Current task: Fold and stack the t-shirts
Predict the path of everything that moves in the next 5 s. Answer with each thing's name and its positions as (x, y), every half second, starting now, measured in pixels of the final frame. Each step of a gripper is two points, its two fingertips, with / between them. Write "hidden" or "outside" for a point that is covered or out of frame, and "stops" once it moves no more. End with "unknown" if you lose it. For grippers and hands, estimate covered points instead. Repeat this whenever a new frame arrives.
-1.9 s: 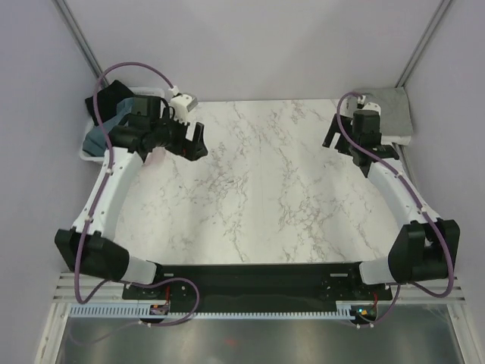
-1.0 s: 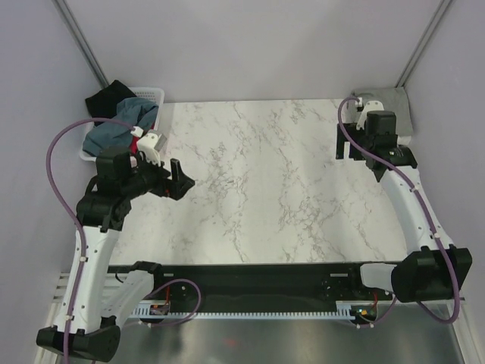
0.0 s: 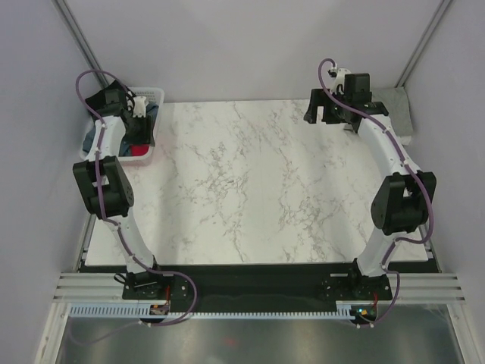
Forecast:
blue t-shirt: (119, 127) (119, 127) (119, 127) (123, 124) (145, 108) (207, 148) (226, 168) (226, 168) (226, 168) (238, 160) (276, 151)
robot's left gripper: (142, 144)/(154, 144) (138, 140)/(152, 139) (106, 119)/(124, 118) (127, 131)/(127, 131) (146, 77)/(146, 77) (219, 122)/(227, 127) (183, 146)/(200, 149) (171, 160)/(190, 164) stops
robot's right gripper: (305, 118)/(327, 117) (308, 122)/(331, 120) (309, 133)/(331, 130) (311, 131)/(333, 128) (324, 134)/(347, 132) (334, 132)/(358, 131) (292, 157)/(309, 145) (248, 204)/(251, 183) (250, 198)/(251, 188) (255, 185)/(255, 185) (343, 131)/(359, 122)

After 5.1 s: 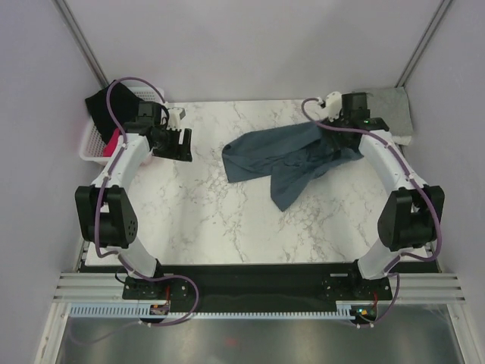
blue t-shirt: (292, 157) (303, 165) (303, 165) (303, 165) (303, 165) (303, 166) (292, 173) stops
robot's left gripper: (173, 157)/(191, 160) (193, 160)/(207, 162) (204, 142)/(215, 143) (214, 143)/(225, 145) (230, 150)/(240, 152) (235, 164)/(235, 164) (216, 193)/(229, 196) (210, 145)/(223, 153) (217, 154)/(225, 160) (223, 160)/(230, 166) (223, 161)/(229, 166)
robot's right gripper: (331, 144)/(350, 132) (301, 163)/(315, 149) (301, 173)/(314, 159) (306, 176)/(319, 162) (309, 173)/(322, 160) (310, 173)/(323, 160) (313, 172)/(328, 160) stops

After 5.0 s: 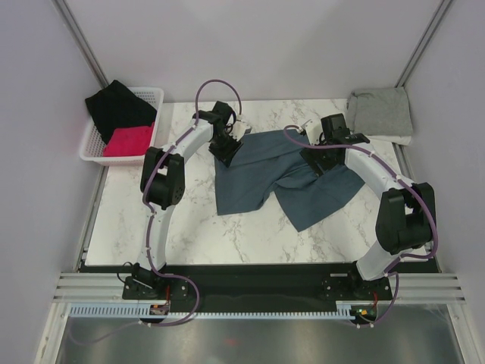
blue t-shirt: (292, 174) (292, 174) (292, 174) (292, 174) (292, 174) (292, 174) (292, 174) (291, 172) (288, 164) (279, 157) (276, 176)
robot's left gripper: (223, 161)/(229, 167) (224, 166)/(227, 169) (224, 168)/(224, 168) (222, 164)/(222, 164) (222, 163)/(222, 163) (221, 164)/(221, 164) (221, 164)/(221, 164) (218, 159)/(218, 159) (209, 114)/(209, 114) (180, 97)/(180, 97) (132, 65)/(132, 65)
robot's right gripper: (314, 172)/(329, 160) (314, 172)/(329, 160) (326, 155)/(343, 145) (327, 145)/(340, 138) (316, 147)/(326, 141) (316, 142)/(324, 138) (318, 148)/(321, 146) (325, 130)/(325, 130) (348, 81)/(348, 81) (406, 86)/(406, 86) outside

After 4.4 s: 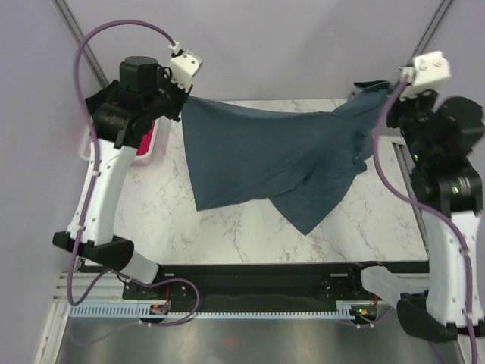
blue t-shirt: (279, 154) (277, 174) (275, 194) (272, 208) (267, 199) stops
robot's left gripper: (186, 99)/(186, 99) (137, 70)/(137, 70) (179, 106)/(179, 106) (199, 137)/(199, 137) (200, 128)/(200, 128) (200, 136)/(200, 136) (201, 140)/(201, 140) stops
robot's right gripper: (392, 86)/(392, 86) outside (410, 62)/(410, 62) (323, 114)/(323, 114) (308, 111)/(316, 108) (338, 106)/(346, 108) (316, 118)/(322, 120) (317, 120)/(320, 122) (319, 127)/(319, 127) (295, 156)/(299, 156) (316, 130)/(321, 129)

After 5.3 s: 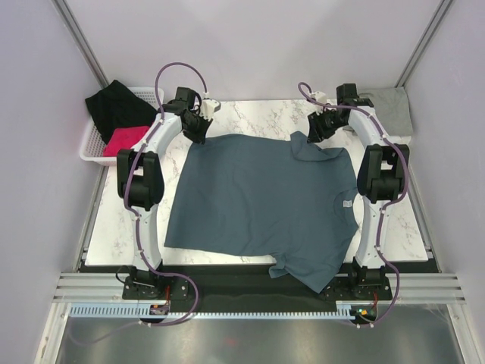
blue t-shirt: (266, 202) (266, 202) (266, 202) (266, 202) (267, 194) (286, 192) (306, 190) (308, 185) (275, 176) (270, 151) (269, 151)
robot's left gripper: (204, 143)/(204, 143) (204, 143)/(204, 143) (204, 144)/(204, 144) (203, 144)/(203, 144) (197, 124)/(197, 124) (181, 100)/(181, 100) (149, 128)/(149, 128) (130, 80)/(130, 80) (185, 97)/(185, 97) (193, 109)/(193, 109) (189, 114)/(189, 114)
robot's right gripper: (308, 142)/(312, 138) (307, 146)/(311, 142) (303, 147)/(307, 143) (306, 146)/(306, 146) (341, 104)/(341, 104) (381, 85)/(381, 85) (456, 119)/(456, 119) outside (380, 66)/(380, 66) (346, 75)/(346, 75) (329, 90)/(329, 90)

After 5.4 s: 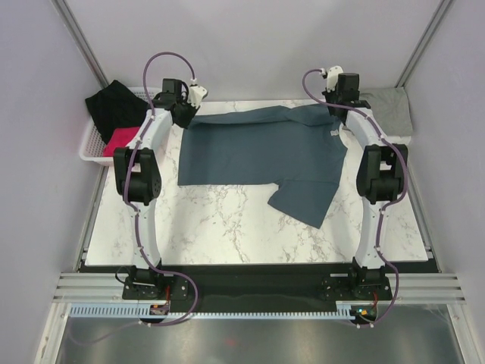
blue t-shirt: (268, 153) (268, 155) (268, 155) (268, 155) (268, 142) (267, 127) (294, 139) (290, 149) (270, 158) (265, 166) (265, 162)
robot's left gripper: (189, 123)/(189, 123) (190, 133)/(190, 133) (186, 135)/(186, 135) (186, 143)/(186, 143) (185, 134)/(185, 134) (161, 72)/(161, 72) (129, 68)/(129, 68) (112, 36)/(112, 36) (169, 74)/(169, 74) (185, 107)/(185, 107) (172, 108)/(172, 108)
robot's right gripper: (334, 106)/(334, 106) (336, 120)/(336, 120) (335, 133)/(335, 133) (336, 139)/(336, 139) (353, 112)/(353, 112) (416, 47)/(416, 47) outside outside (398, 38)/(398, 38) (347, 89)/(347, 89) (388, 70)/(388, 70)

